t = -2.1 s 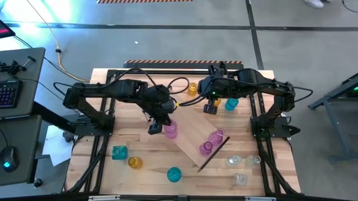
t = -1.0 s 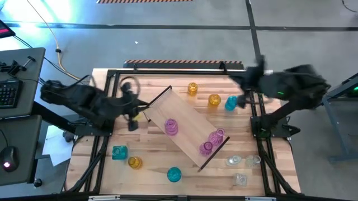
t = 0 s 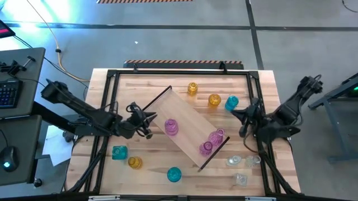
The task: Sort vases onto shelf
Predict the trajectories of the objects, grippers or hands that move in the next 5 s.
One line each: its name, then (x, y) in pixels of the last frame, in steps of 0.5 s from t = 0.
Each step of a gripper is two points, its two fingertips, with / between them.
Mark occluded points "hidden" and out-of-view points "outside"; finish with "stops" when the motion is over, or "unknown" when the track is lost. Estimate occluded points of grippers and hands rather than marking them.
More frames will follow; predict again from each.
round purple glass vase: (171, 127) (171, 127) (171, 127) (171, 127) (171, 127) (173, 128) (178, 132) (181, 135) (186, 138) (190, 142) (193, 146)
robot's left gripper: (157, 114)/(157, 115) (158, 112)/(159, 114) (159, 112)/(160, 114) (163, 113)/(164, 114) (164, 116)/(165, 117) (170, 119)/(171, 121) (177, 125)/(178, 126) (178, 127)/(179, 128) (185, 127)/(186, 128) (191, 131)/(192, 133) (192, 136)/(193, 138)
robot's right gripper: (230, 112)/(230, 112) (243, 97)/(243, 97) (242, 99)/(242, 99) stops

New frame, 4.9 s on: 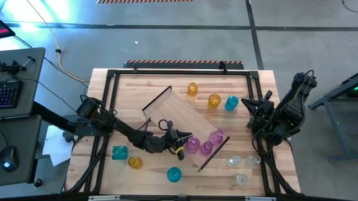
round purple glass vase: (192, 145) (193, 148) (195, 152) (196, 153) (197, 154) (199, 154) stops
robot's left gripper: (192, 135)/(193, 137) (192, 139)/(192, 141) (194, 141)/(195, 143) (195, 138)/(196, 139) (201, 139)/(202, 141) (201, 140)/(202, 141) (202, 140)/(202, 142) (203, 142)/(204, 144) (201, 137)/(202, 139) (187, 125)/(188, 127) (150, 101)/(151, 103)

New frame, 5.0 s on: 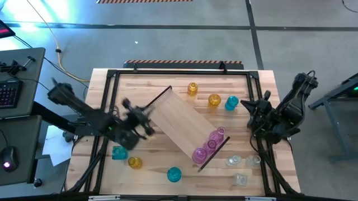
robot's left gripper: (152, 103)/(154, 105) (147, 84)/(148, 85) (152, 68)/(152, 70) (159, 79)/(160, 80) (163, 94)/(163, 95) (162, 107)/(162, 109) (160, 112)/(160, 113) stops
robot's right gripper: (240, 101)/(240, 101) (250, 87)/(250, 87) (255, 83)/(255, 83) (248, 106)/(248, 106) (253, 131)/(253, 131) (254, 143)/(256, 142) (260, 153)/(266, 147) (259, 157)/(264, 152) (255, 160)/(261, 155) (254, 162)/(258, 157) (260, 157)/(260, 156)

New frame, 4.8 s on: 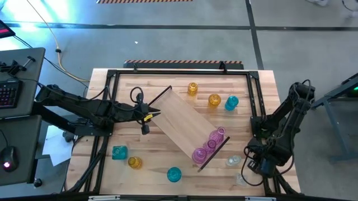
clear glass vase: hidden hidden (245, 138) (240, 128) (235, 118) (230, 107) (226, 92) (208, 84) (194, 87) (196, 101) (192, 108)
robot's left gripper: (161, 111)/(161, 113) (161, 111)/(161, 113) (161, 111)/(161, 113) (161, 111)/(161, 113) (160, 111)/(161, 113) (160, 111)/(161, 113) (160, 111)/(161, 113) (161, 111)/(161, 113) (167, 112)/(167, 114) (173, 108)/(173, 110) (175, 112)/(176, 113)
robot's right gripper: (257, 157)/(258, 157) (258, 151)/(258, 151) (249, 138)/(249, 138) (243, 130)/(243, 130) (237, 118)/(237, 118) (234, 109)/(234, 109) (232, 94)/(232, 94) (215, 84)/(215, 84) (197, 87)/(197, 87) (202, 99)/(202, 99) (195, 104)/(195, 104)

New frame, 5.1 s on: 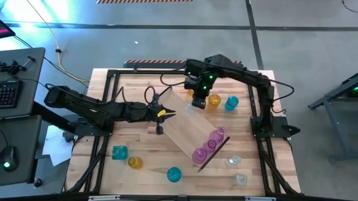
clear glass vase: (191, 109) (189, 112) (190, 116) (191, 117) stops
robot's left gripper: (176, 113)/(176, 115) (183, 118)/(183, 119) (185, 118)/(185, 119) (185, 118)/(185, 120) (185, 120)/(185, 121) stops
robot's right gripper: (194, 105)/(194, 105) (193, 107)/(193, 107) (193, 112)/(193, 112) (193, 112)/(193, 112) (193, 113)/(193, 113) (192, 114)/(192, 113) (192, 115)/(192, 114) (191, 117)/(191, 116) (190, 119)/(191, 115) (188, 117)/(189, 112) (188, 114)/(189, 109)

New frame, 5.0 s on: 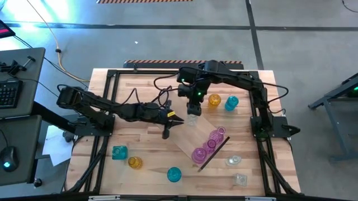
robot's left gripper: (184, 121)/(184, 123) (184, 120)/(184, 121) (187, 115)/(187, 120) (188, 107)/(189, 117) (189, 109)/(189, 119) (189, 107)/(189, 117) (188, 107)/(189, 118) (197, 108)/(198, 121) (198, 107)/(200, 120) (197, 110)/(198, 120) (196, 112)/(197, 119)
robot's right gripper: (188, 114)/(189, 109) (194, 92)/(195, 88) (204, 88)/(205, 84) (205, 93)/(206, 89) stops

